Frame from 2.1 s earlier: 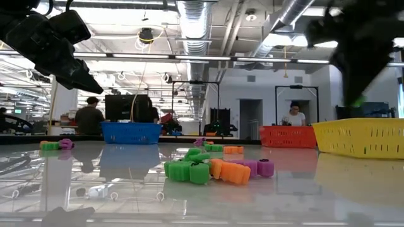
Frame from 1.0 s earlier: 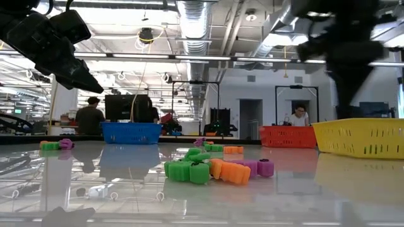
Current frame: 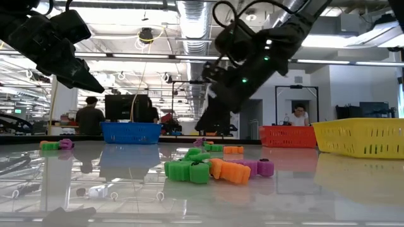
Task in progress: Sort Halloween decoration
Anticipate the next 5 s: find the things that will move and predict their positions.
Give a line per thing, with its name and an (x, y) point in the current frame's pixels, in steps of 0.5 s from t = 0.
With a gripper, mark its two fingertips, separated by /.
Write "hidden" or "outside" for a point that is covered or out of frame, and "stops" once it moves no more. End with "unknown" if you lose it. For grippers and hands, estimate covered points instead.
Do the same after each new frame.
green Halloween toy: (198, 144) (198, 144) (198, 144) (201, 139) (210, 115) (291, 89) (341, 111) hidden hidden hidden hidden
robot's left gripper: (103, 91)/(98, 85) (103, 91)/(98, 86) (103, 91)/(97, 87) (103, 92)/(97, 87) (103, 92)/(97, 87) (103, 92)/(97, 87) (104, 91)/(98, 85) (105, 89)/(100, 83) (105, 89)/(101, 84) (101, 95)/(97, 89) (57, 120)/(51, 118)
robot's right gripper: (197, 129)/(200, 129) (196, 139)/(198, 136) (198, 145)/(200, 143) (201, 136)/(201, 136) (210, 111)/(210, 111) (291, 83)/(291, 83) (341, 105)/(341, 105) (339, 110)/(338, 110) (254, 57)/(255, 62) (201, 77)/(205, 82) (192, 94)/(195, 97)

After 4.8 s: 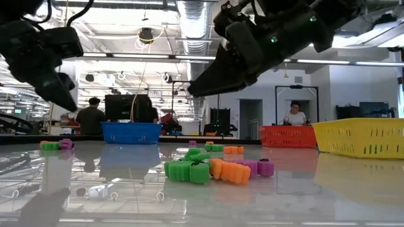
orange Halloween toy: (46, 144) (46, 144) (56, 141) (58, 141) (61, 142) (62, 142) (62, 142) (61, 142) (60, 144) (76, 129) (99, 105)
green Halloween toy: (51, 146) (51, 146) (51, 146) (55, 146) (58, 146) stops
purple Halloween toy: (66, 144) (66, 144) (66, 144) (70, 145) (74, 145) stops
robot's left gripper: (74, 111)/(66, 103) (53, 132)/(46, 134) (57, 144)/(48, 148) (49, 141)/(40, 142) (69, 111)/(56, 110) (70, 126)/(56, 129) (80, 116)/(59, 118) (73, 136)/(52, 140) (70, 145)/(48, 149) (54, 149)/(49, 149) (81, 116)/(79, 116)
robot's right gripper: (190, 89)/(194, 93) (222, 102)/(222, 103) (232, 81)/(231, 86) (235, 84)/(233, 88) (235, 84)/(233, 88) (238, 88)/(236, 92) (241, 91)/(239, 94) (244, 94)/(242, 97) stops

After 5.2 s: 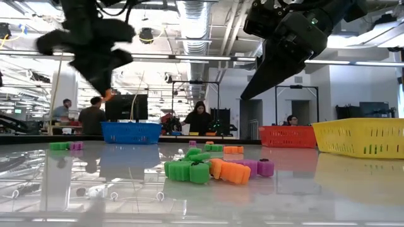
orange Halloween toy: (109, 95) (136, 96) (129, 110) hidden hidden hidden hidden hidden hidden hidden hidden
green Halloween toy: (196, 156) (196, 156) (196, 156) (196, 156) (196, 156) (196, 156) (196, 156) (200, 157) (216, 159) (213, 142) (248, 89)
green Halloween toy: (187, 172) (187, 172) (187, 172) (187, 172) (187, 172) (187, 172) (187, 172) (188, 167) (193, 174) stops
orange Halloween toy: (230, 171) (230, 171) (230, 171) (230, 171) (230, 171) (230, 171) (230, 171) (233, 171) (249, 172) (252, 172) (252, 172)
purple Halloween toy: (252, 168) (252, 168) (252, 168) (252, 168) (252, 168) (252, 168) (252, 168) (254, 168) (266, 168) (273, 168) (273, 168)
robot's left gripper: (110, 97)/(108, 97) (137, 96)/(137, 97) (131, 102)/(133, 103) (135, 102)/(138, 98) (147, 66)/(136, 52) (203, 91)/(176, 86) (206, 154)/(179, 157) (199, 160)/(183, 163) (198, 196)/(184, 201) (186, 163)/(183, 163) (255, 95)/(255, 95)
robot's right gripper: (243, 93)/(241, 97) (225, 75)/(226, 82) (225, 75)/(226, 82) (227, 77)/(227, 83) (230, 81)/(230, 86) (248, 96)/(246, 100) (250, 99)/(248, 102) (250, 99)/(248, 102) (249, 98)/(247, 101) (253, 101)/(251, 104) (274, 42)/(274, 49)

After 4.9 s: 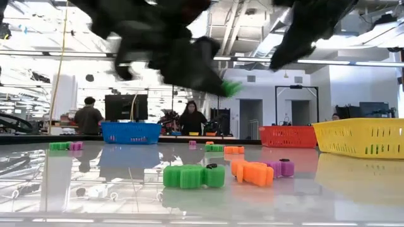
green Halloween toy: (230, 88) (318, 92) (351, 100) hidden hidden hidden hidden hidden hidden hidden hidden
robot's left gripper: (234, 98)/(233, 99) (322, 96)/(323, 96) (349, 109)/(354, 109) (286, 94)/(290, 95) (152, 64)/(151, 65) (120, 86)/(114, 80) (114, 73)/(104, 65) (112, 79)/(102, 72) (112, 80)/(103, 73) (112, 81)/(102, 74) (104, 88)/(94, 82)
robot's right gripper: (271, 60)/(269, 67) outside/(290, 6) outside outside (298, 1)/(297, 7) (238, 66)/(246, 68) (199, 115)/(210, 118) (206, 139)/(217, 139) (201, 147)/(213, 148) (201, 148)/(213, 150) (205, 152)/(212, 152)

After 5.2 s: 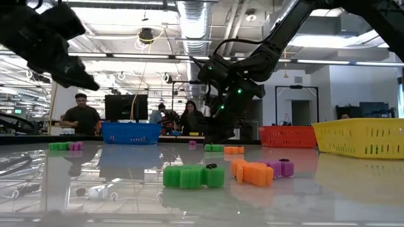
purple Halloween toy: (76, 146) (76, 146) (76, 146) (76, 146) (76, 146) (76, 146) (71, 146) (66, 146) (62, 146) (58, 147) (76, 124)
orange Halloween toy: (209, 142) (182, 115) (141, 104) hidden hidden hidden hidden hidden hidden hidden hidden
robot's left gripper: (97, 87)/(92, 82) (89, 96)/(87, 93) (87, 99)/(86, 97) (88, 99)/(86, 98) (91, 95)/(90, 92) (93, 92)/(92, 89) stops
robot's right gripper: (206, 153)/(210, 153) (177, 116)/(180, 117) (140, 102)/(142, 103) (133, 109)/(143, 113) (165, 84)/(171, 90) (182, 107)/(186, 110) (80, 102)/(93, 107) (69, 138)/(86, 139) (63, 150)/(82, 150) (64, 147)/(75, 147) (60, 123)/(60, 123)

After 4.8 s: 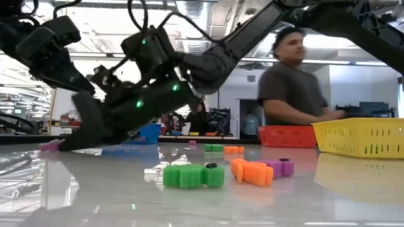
purple Halloween toy: (52, 147) (114, 91) (201, 99) (276, 112) (285, 120) (286, 115) (293, 116) (299, 117) (306, 119) hidden hidden
robot's right gripper: (59, 143)/(61, 143) (123, 84)/(123, 85) (225, 79)/(225, 79) (279, 110)/(279, 110) (286, 117)/(288, 117) (285, 109)/(289, 109) (286, 109)/(295, 110) (305, 114)/(312, 112) (306, 114)/(314, 112) (321, 122)/(328, 119) (317, 122)/(324, 119)

